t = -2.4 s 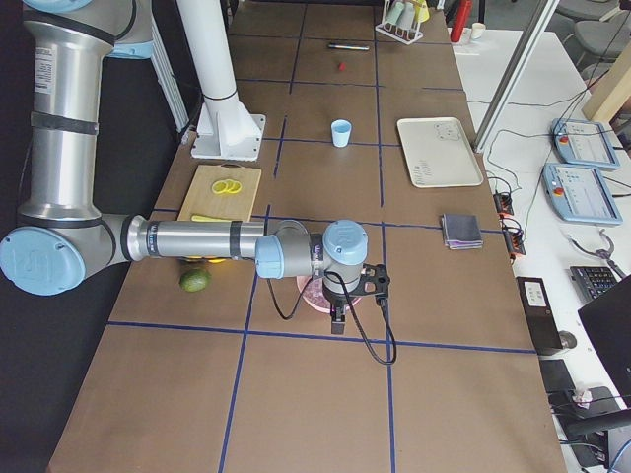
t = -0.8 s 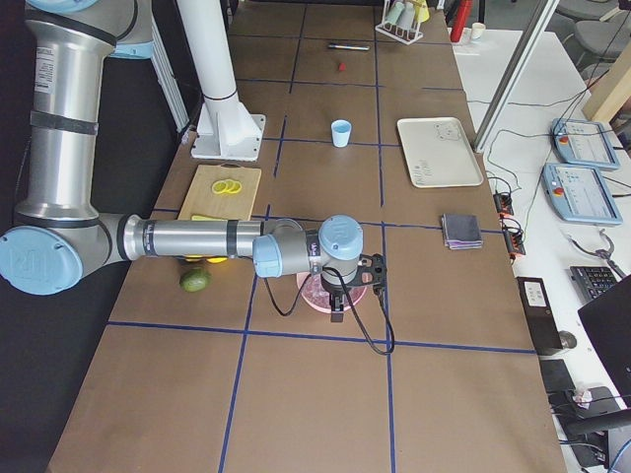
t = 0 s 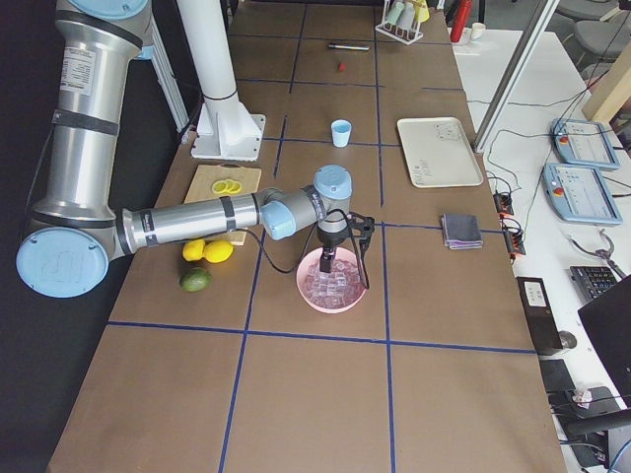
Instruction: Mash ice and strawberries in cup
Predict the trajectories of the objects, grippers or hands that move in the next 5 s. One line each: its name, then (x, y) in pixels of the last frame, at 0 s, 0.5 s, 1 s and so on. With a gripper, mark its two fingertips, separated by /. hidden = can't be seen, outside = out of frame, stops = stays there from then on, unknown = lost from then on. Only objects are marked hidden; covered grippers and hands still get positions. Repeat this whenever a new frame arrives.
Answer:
clear ice cube: (326, 277) (326, 277) (326, 277) (326, 277) (326, 277) (327, 271) (330, 245) (332, 220) (335, 184) (338, 148) (340, 119)
robot's right gripper: (335, 244)/(328, 270) (332, 247)/(322, 270) (328, 258)/(317, 278) (325, 260)/(315, 280) (326, 264)/(317, 283) (325, 267)/(318, 282) (325, 266)/(323, 272) (335, 218)/(333, 224) (341, 150)/(338, 155) (340, 116)/(338, 121) (344, 116)/(341, 120)

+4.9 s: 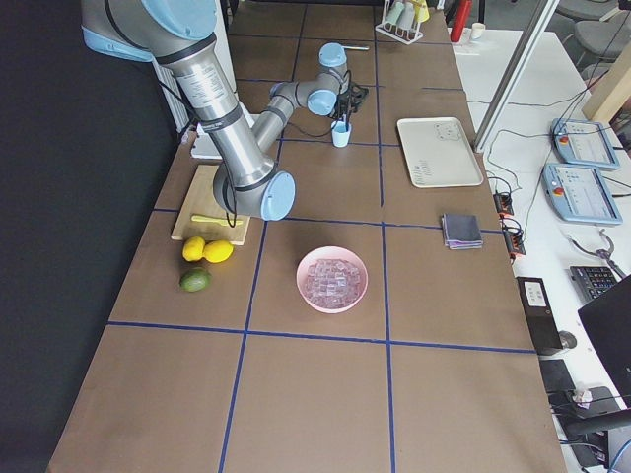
clear ice cube: (330, 292) (330, 292) (330, 292) (330, 292) (330, 292) (330, 292) (330, 292) (330, 292) (330, 292) (329, 291) (329, 265)
robot's right gripper: (344, 115)/(341, 120) (344, 119)/(341, 123) (346, 113)/(335, 129) (350, 144)/(340, 165) (351, 196)/(346, 221) (338, 249)/(336, 276) (333, 266)/(332, 293) (330, 271)/(329, 297) (329, 272)/(328, 295) (328, 281)/(327, 293) (327, 280)/(326, 286)

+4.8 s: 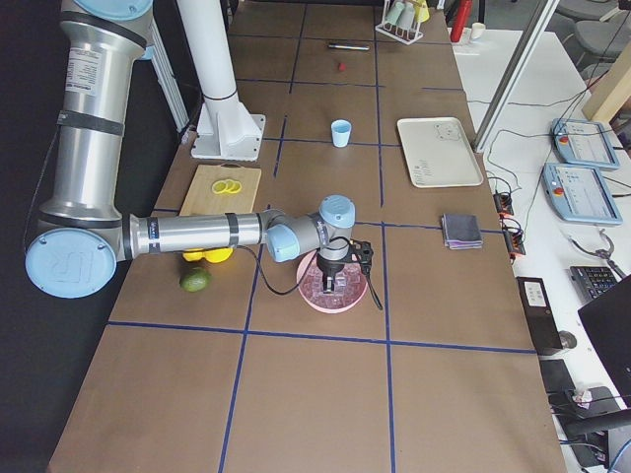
clear ice cube: (328, 290) (331, 240) (333, 190) (335, 140) (338, 123) hidden hidden hidden hidden hidden hidden
robot's right gripper: (327, 284)/(326, 291) (325, 262)/(325, 269) (330, 201)/(329, 208) (334, 136)/(331, 142) (338, 114)/(336, 119) (339, 114)/(336, 119) (341, 109)/(333, 124) (344, 133)/(335, 152) (343, 196)/(340, 219) (335, 246)/(339, 271) (334, 259)/(338, 285)

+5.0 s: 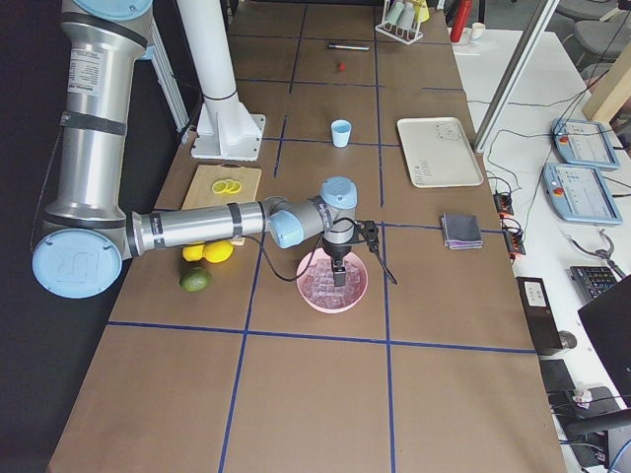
clear ice cube: (341, 287) (341, 287) (341, 287) (341, 284) (342, 269) (342, 254) (339, 204) (335, 139) hidden hidden hidden
robot's right gripper: (334, 260)/(338, 285) (336, 264)/(340, 290) (335, 265)/(339, 290) (336, 267)/(339, 290) (337, 271)/(339, 283) (340, 257)/(341, 263) (343, 197)/(343, 203) (336, 134)/(334, 139) (338, 114)/(336, 119) (339, 116)/(336, 120) (343, 114)/(335, 128)

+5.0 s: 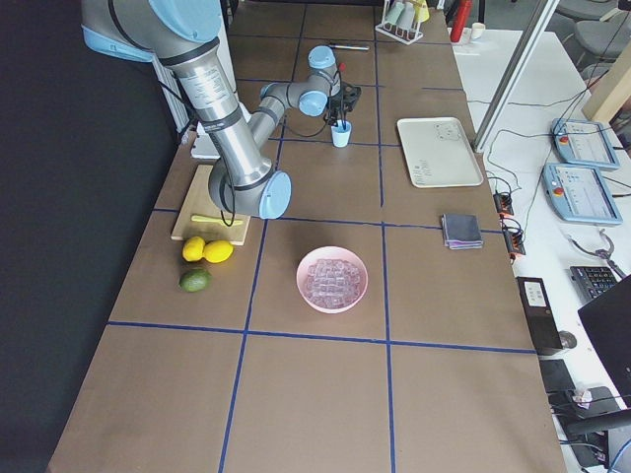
robot's left gripper: outside (355, 12)/(352, 20) (346, 38)/(344, 47) (345, 50)/(343, 60) (345, 56)/(343, 66) (344, 58)/(342, 68) (343, 61)/(341, 68) (345, 67)/(345, 70) (353, 81)/(355, 84) (349, 108)/(352, 110) (348, 116)/(351, 119)
robot's right gripper: (343, 114)/(335, 128) (353, 130)/(343, 150) (356, 165)/(349, 189) (354, 173)/(348, 197) stops

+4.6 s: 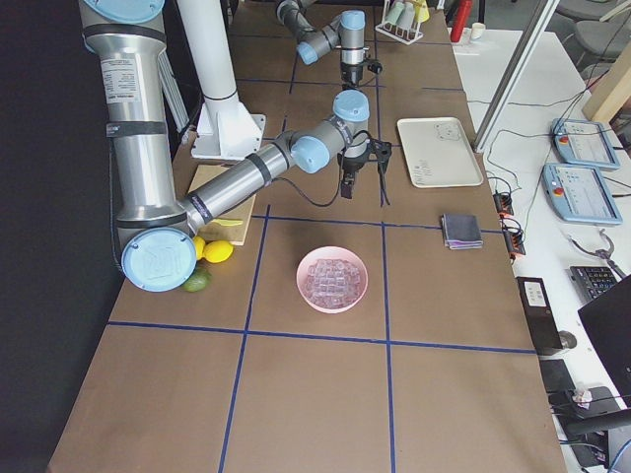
robot's left gripper: (350, 112)/(353, 114) (347, 117)/(350, 120) (344, 117)/(347, 120) (341, 111)/(348, 117) (349, 76)/(353, 81) (353, 40)/(352, 46) (351, 36)/(350, 44) (357, 42)/(357, 50) stops
robot's right gripper: (354, 172)/(348, 196) (354, 172)/(348, 197) (354, 173)/(348, 197) (354, 173)/(348, 197) (353, 185)/(348, 210) (351, 200)/(347, 226) (344, 203)/(340, 229) stops

